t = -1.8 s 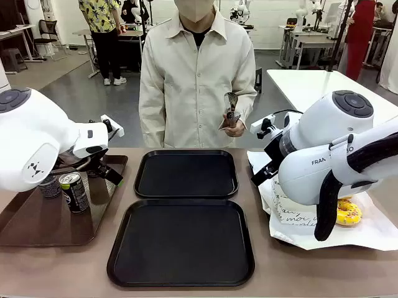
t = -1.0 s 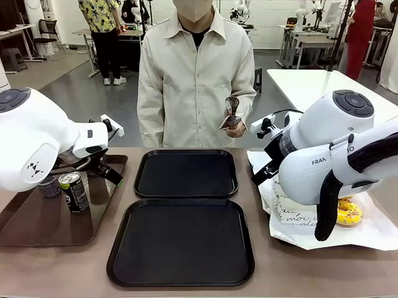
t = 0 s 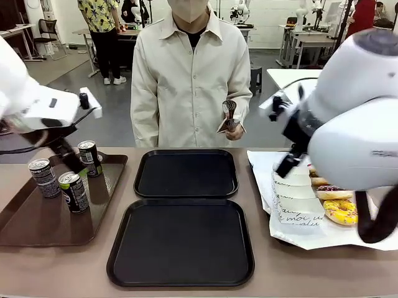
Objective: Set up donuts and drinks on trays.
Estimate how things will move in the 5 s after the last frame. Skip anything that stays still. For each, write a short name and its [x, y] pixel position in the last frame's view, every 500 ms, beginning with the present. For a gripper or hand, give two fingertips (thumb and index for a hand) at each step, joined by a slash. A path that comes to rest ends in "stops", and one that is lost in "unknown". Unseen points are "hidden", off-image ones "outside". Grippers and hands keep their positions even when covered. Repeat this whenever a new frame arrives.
metal serving tongs: [229, 117] [228, 118] [227, 119] [226, 120] [223, 122] [221, 124] [225, 127] [292, 117] [309, 124] [326, 132] [339, 137]
hand on the right: [224, 119]/[225, 132] [224, 119]/[225, 133] [224, 120]/[224, 134] [223, 120]/[224, 134] [224, 123]/[222, 135] [224, 125]/[221, 136] [232, 127]/[230, 140] [296, 110]/[302, 122] [311, 117]/[317, 129] [327, 124]/[332, 135] [338, 128]/[343, 140]
robot's left gripper: [85, 172]/[68, 151] [67, 185]/[53, 162] [67, 184]/[53, 161] [55, 169]/[40, 160] outside outside outside outside stops
robot's right gripper: [300, 155]/[279, 175] [326, 163]/[306, 188] [328, 161]/[307, 185] [370, 160]/[353, 170] outside outside outside stops

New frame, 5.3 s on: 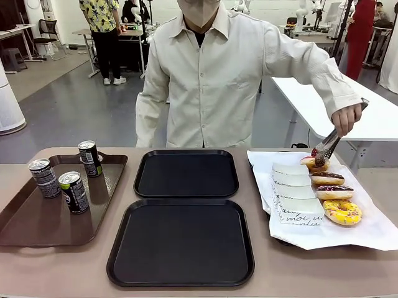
red-glazed donut: [315, 164] [314, 144] [312, 124] [277, 111] [204, 111] [179, 132] [191, 152] [206, 170] [210, 174] stops
white paper box with script: [291, 173] [291, 173] [287, 171] [253, 157] [180, 141] [180, 143] [193, 161] [207, 177] [210, 181] stops
metal serving tongs: [338, 133] [329, 128] [311, 125] [282, 117] [228, 115] [212, 122] [228, 112] [240, 108] [233, 110] [224, 113] [221, 112]
hand on the left: outside [206, 123]/[205, 129] [273, 155]/[263, 162] [241, 146]/[240, 156] [169, 127]/[168, 138] [168, 127]/[167, 136] [178, 147]/[181, 157] [189, 161]/[189, 172] outside outside outside
hand on the right: [336, 125]/[341, 137] [332, 114]/[340, 125] [306, 123]/[311, 134] [282, 121]/[284, 130] [240, 114]/[237, 124] [224, 117]/[220, 126] [231, 116]/[229, 126] [235, 115]/[233, 125] [229, 117]/[227, 127] [220, 120]/[218, 130] [216, 119]/[214, 128]
robot's left gripper: outside outside outside outside outside outside [36, 157]/[4, 163] [48, 177]/[13, 173] [46, 177]/[12, 172] [67, 181]/[34, 175] [84, 180]/[51, 179]

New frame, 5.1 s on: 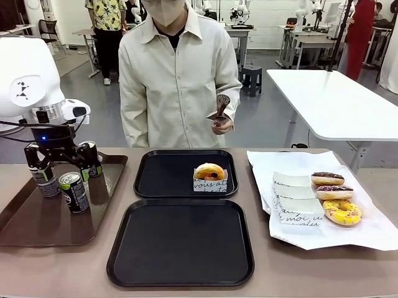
black and green drink can: [74, 192] [74, 192] [75, 193] [77, 193] [67, 166] [63, 165] [100, 163] [138, 162] [118, 165] [83, 169] [57, 173]
chocolate-glazed donut: [328, 179] [328, 179] [328, 179] [328, 179] [327, 179] [325, 178] [312, 152] [299, 126] [266, 117] [227, 114] [196, 118]
white paper box with script: [292, 184] [292, 184] [292, 184] [292, 184] [292, 184] [292, 184] [292, 184] [292, 184] [257, 170] [212, 151] [179, 143]
metal serving tongs: [221, 112] [235, 112] [260, 117] [323, 135] [348, 160] [343, 158] [321, 143] [298, 129] [270, 122] [241, 117] [219, 112]
hand on the left: outside outside outside outside outside outside outside [279, 171]/[278, 183] [244, 157]/[244, 168] [201, 139]/[201, 150] [168, 131]/[168, 141]
hand on the right: [215, 119]/[213, 128] [230, 120]/[228, 129] [255, 123]/[256, 132] [322, 127]/[335, 138] [351, 143]/[364, 156] [343, 145]/[356, 153] [317, 139]/[324, 147] [290, 133]/[292, 140] [269, 125]/[268, 133] [249, 117]/[246, 126] [233, 111]/[230, 121]
robot's left gripper: [85, 180]/[52, 179] [88, 179]/[55, 180] [86, 189]/[67, 189] [86, 189]/[68, 189] [75, 164]/[59, 163] [71, 159]/[51, 158] [114, 154]/[95, 151] [150, 161]/[134, 158] [167, 160]/[151, 157] [128, 167]/[110, 161] [66, 174]/[48, 162]

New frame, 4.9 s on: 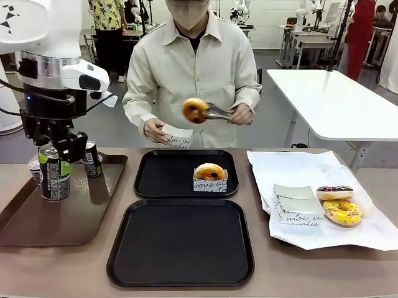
black and green drink can: [55, 173] [65, 172] [76, 172] [72, 172] [59, 171] [100, 164] [145, 161] [159, 163] [157, 167] stops
chocolate-glazed donut: [196, 110] [197, 147] [198, 183] [207, 231] [220, 255] stops
white paper box with script: [177, 137] [187, 167] [197, 198] [211, 240] [221, 259] stops
metal serving tongs: [218, 113] [226, 110] [235, 107] [244, 106] [245, 107] [231, 106] [218, 104] [219, 106] [246, 114] [288, 134] [330, 154]
hand on the left: [167, 125]/[167, 135] [174, 154]/[174, 168] [181, 182]/[181, 202] [192, 221]/[191, 244] [196, 217]/[194, 238] [173, 123]/[172, 129] outside outside outside outside outside
hand on the right: [233, 111]/[229, 120] [236, 111]/[234, 121] [239, 112]/[239, 121] [245, 112]/[245, 122] [245, 112]/[244, 122] [234, 114]/[232, 124] [220, 114]/[219, 123] [222, 114]/[221, 123] [254, 116]/[252, 126] [295, 130]/[296, 142] [335, 143]/[340, 157]
robot's left gripper: [67, 173]/[49, 161] [74, 178]/[57, 167] [88, 175]/[70, 165] [78, 170]/[60, 160] [65, 171]/[46, 161] [106, 161]/[88, 154] [159, 160]/[143, 155] [169, 162]/[154, 158] [169, 165]/[147, 159] [170, 159]/[147, 153] [162, 147]/[135, 144]

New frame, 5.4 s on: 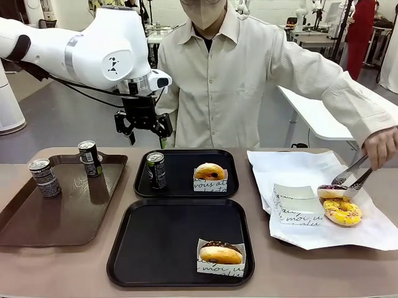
dark-glazed sprinkled donut: [335, 192] [331, 182] [314, 150] [299, 124] [293, 117] [289, 110] [265, 104] [228, 99] [194, 113] [181, 125] [181, 131]
white paper box with script: [294, 197] [294, 197] [294, 197] [294, 197] [294, 197] [295, 192] [255, 170] [189, 140] [178, 136] [180, 137] [181, 138]
metal serving tongs: [363, 170] [358, 156] [322, 140] [292, 129] [284, 124] [281, 119] [264, 115] [236, 111] [216, 114] [210, 117] [223, 108]
hand on the left: outside outside outside [210, 142]/[209, 149] [260, 171]/[258, 182] [280, 176]/[278, 189] [242, 155]/[240, 167] [177, 128]/[175, 139] [166, 124]/[164, 134] [168, 126]/[166, 135] [168, 129]/[167, 138]
hand on the right: [367, 154]/[376, 169] [360, 142]/[371, 153] [316, 137]/[322, 145] [282, 133]/[284, 140] [276, 128]/[278, 136] [273, 124]/[274, 132] [262, 120]/[261, 129] [243, 115]/[240, 124] [227, 112]/[224, 120] [221, 111]/[217, 118] [228, 109]/[226, 116]
robot's left gripper: [163, 147]/[135, 145] [158, 144]/[130, 142] [95, 122]/[62, 120] [62, 120]/[27, 121] [61, 119]/[27, 121] [61, 119]/[27, 121] [57, 123]/[23, 125] [49, 138]/[16, 141] [46, 143]/[12, 145] [47, 144]/[13, 147] [51, 160]/[19, 162]

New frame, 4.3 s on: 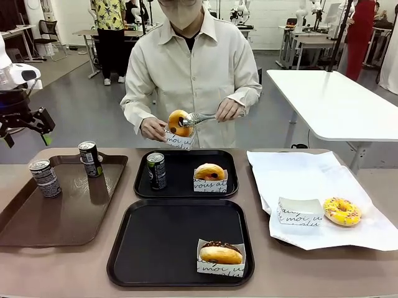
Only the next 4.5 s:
black and silver drink can: [45, 178] [45, 178] [45, 178] [45, 178] [44, 178] [37, 167] [19, 161] [37, 170] [82, 185] [126, 200]
dark-glazed sprinkled donut: [180, 124] [181, 128] [180, 135] [193, 144] [205, 153] [210, 157] stops
white paper box with script: [179, 138] [181, 135] [182, 142] [194, 150] [206, 158] [210, 161] stops
metal serving tongs: [210, 118] [211, 115] [241, 97] [244, 97] [247, 97] [238, 97] [230, 97] [238, 100] [253, 105] [267, 111]
hand on the left: [167, 125]/[165, 135] [169, 126]/[167, 135] [168, 132]/[167, 142] [168, 133]/[167, 142] [168, 134]/[167, 142] outside outside outside outside [281, 198]/[275, 206]
hand on the right: [221, 112]/[217, 119] [221, 109]/[218, 116] [239, 109]/[238, 117] [240, 109]/[240, 117] [242, 109]/[241, 117] [233, 109]/[232, 117] [226, 109]/[224, 117] [232, 111]/[231, 119] [245, 114]/[244, 122] [257, 117]/[256, 125]
robot's left gripper: [47, 144]/[13, 146] [50, 153]/[17, 155] [53, 166]/[22, 168] [52, 170]/[38, 171] [47, 168]/[41, 168] [48, 156]/[28, 157] [23, 145]/outside [23, 147]/outside [83, 159]/[62, 157] [142, 186]/[123, 182]

